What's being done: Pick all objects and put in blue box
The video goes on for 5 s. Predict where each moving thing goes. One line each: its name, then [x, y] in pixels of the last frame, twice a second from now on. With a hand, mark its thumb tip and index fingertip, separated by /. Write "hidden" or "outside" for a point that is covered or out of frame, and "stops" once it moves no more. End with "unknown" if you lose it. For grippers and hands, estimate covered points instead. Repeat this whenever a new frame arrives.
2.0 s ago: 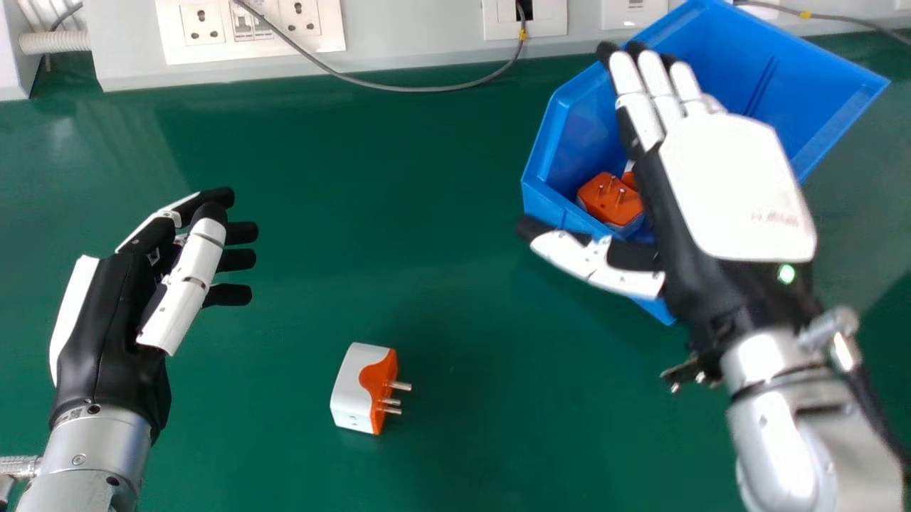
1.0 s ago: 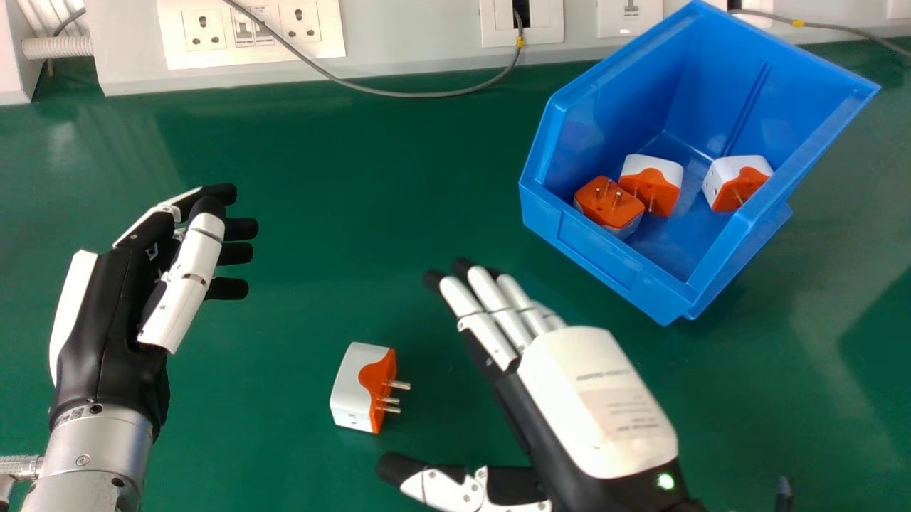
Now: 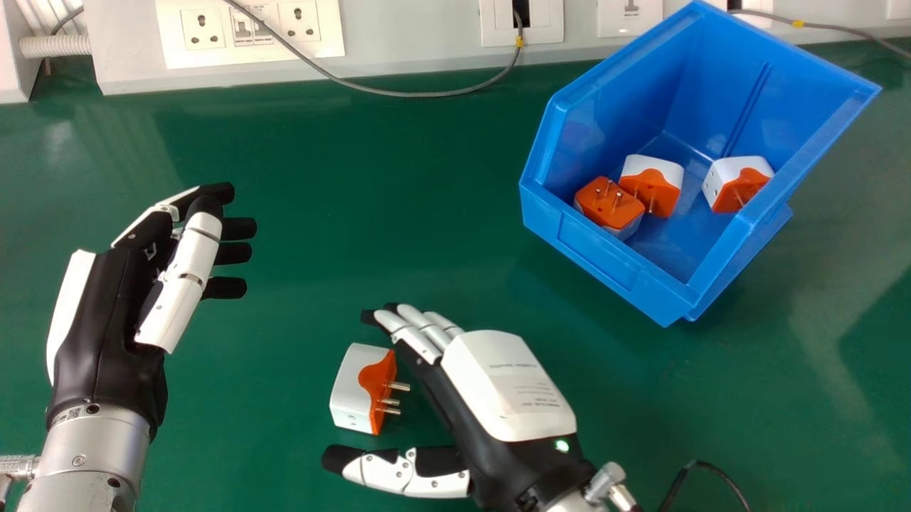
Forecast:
left robot hand: [208, 202]/[229, 191] [208, 201]/[229, 190] [208, 201]/[229, 189] [208, 201]/[229, 189] [210, 201]/[231, 191] [214, 198]/[236, 189] [220, 195]/[242, 186] [224, 192]/[247, 183] stops
right robot hand: [327, 458]/[366, 316] [330, 460]/[358, 325] [332, 462]/[349, 334] [344, 447]/[357, 327] [351, 437]/[365, 323] [352, 435]/[362, 324] [351, 435]/[357, 326] [353, 436]/[354, 331] [357, 437]/[352, 336] [362, 442]/[342, 346] [370, 443]/[347, 348]

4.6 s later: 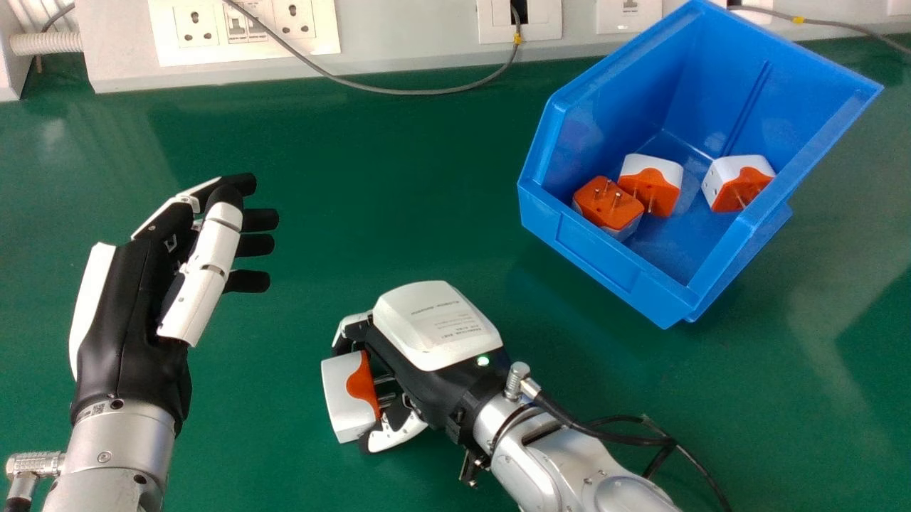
white and orange plug adapter: [353, 395] [361, 393] [379, 362] [410, 313] [474, 247] [581, 145] [678, 120] [745, 109] [733, 121] [721, 133] [711, 153]
left robot hand: [228, 191]/[251, 182] [226, 188]/[249, 180] [222, 186]/[246, 179] [215, 185]/[238, 179] [211, 184]/[232, 178] [210, 183]/[230, 178] [207, 187]/[227, 181] [205, 191]/[223, 185] stops
right robot hand: [363, 444]/[337, 350] [373, 443]/[350, 347] [385, 416]/[374, 316] [400, 372]/[412, 263] [455, 308]/[483, 193] [558, 206]/[593, 89] [654, 174]/[690, 67] [724, 159]/[759, 61] [715, 169]/[746, 74] [706, 180]/[733, 87] [690, 178]/[726, 83]

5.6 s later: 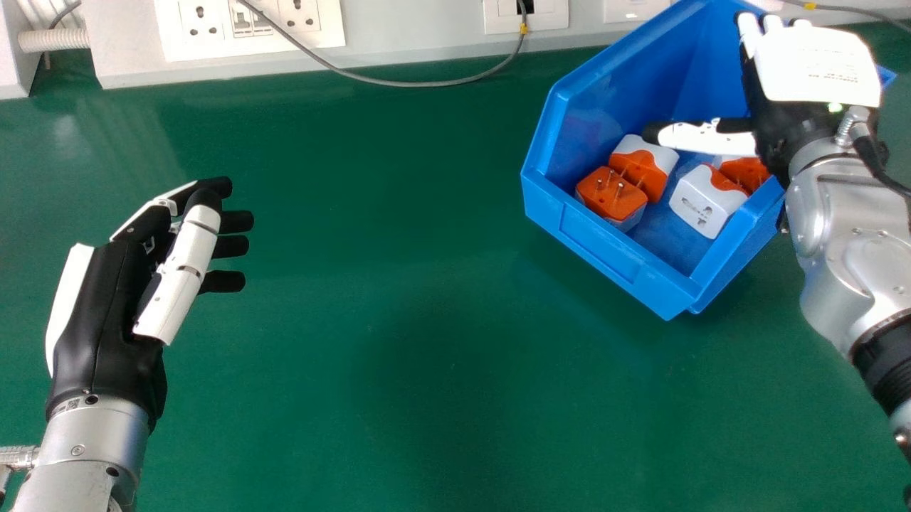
left robot hand: [208, 192]/[226, 185] [211, 194]/[230, 186] [208, 195]/[227, 188] [205, 197]/[224, 188] [207, 207]/[227, 194] [206, 228]/[229, 211] [205, 259]/[227, 237] [209, 286]/[227, 261] [213, 296]/[230, 270] [214, 292]/[233, 266] [211, 281]/[234, 256]
right robot hand: [648, 134]/[742, 18] [632, 97]/[741, 0] [590, 150]/[710, 9] [534, 309]/[616, 145] [487, 362]/[531, 226] [464, 376]/[487, 259] [470, 384]/[484, 274] [487, 395]/[494, 292] [510, 380]/[511, 288] [540, 348]/[524, 272] [559, 327]/[525, 262]

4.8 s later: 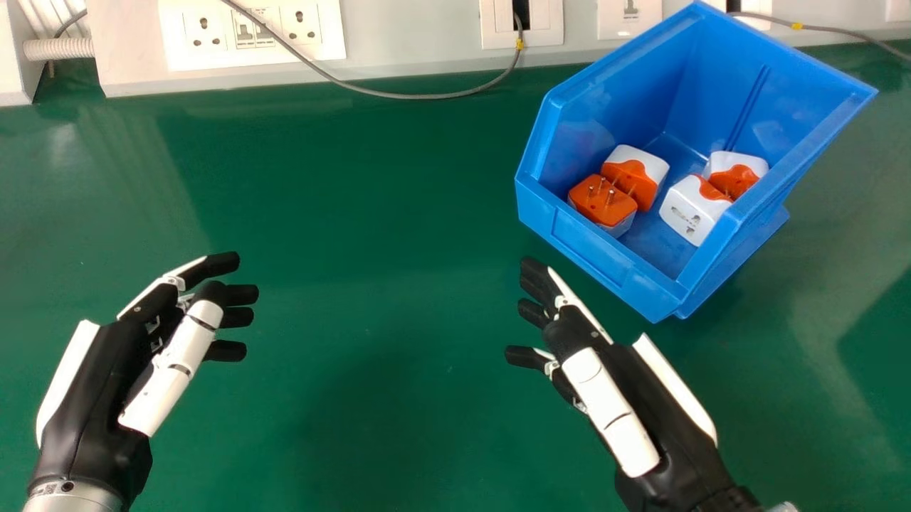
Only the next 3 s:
left robot hand: [214, 286]/[233, 260] [208, 276]/[235, 252] [206, 280]/[233, 256] [204, 287]/[231, 263] [201, 282]/[230, 255] [198, 273]/[230, 242] [196, 267]/[229, 235]
right robot hand: [558, 327]/[527, 263] [560, 326]/[523, 261] [563, 331]/[526, 268] [561, 344]/[521, 283] [558, 343]/[518, 280] [554, 339]/[515, 273] [552, 336]/[514, 269]

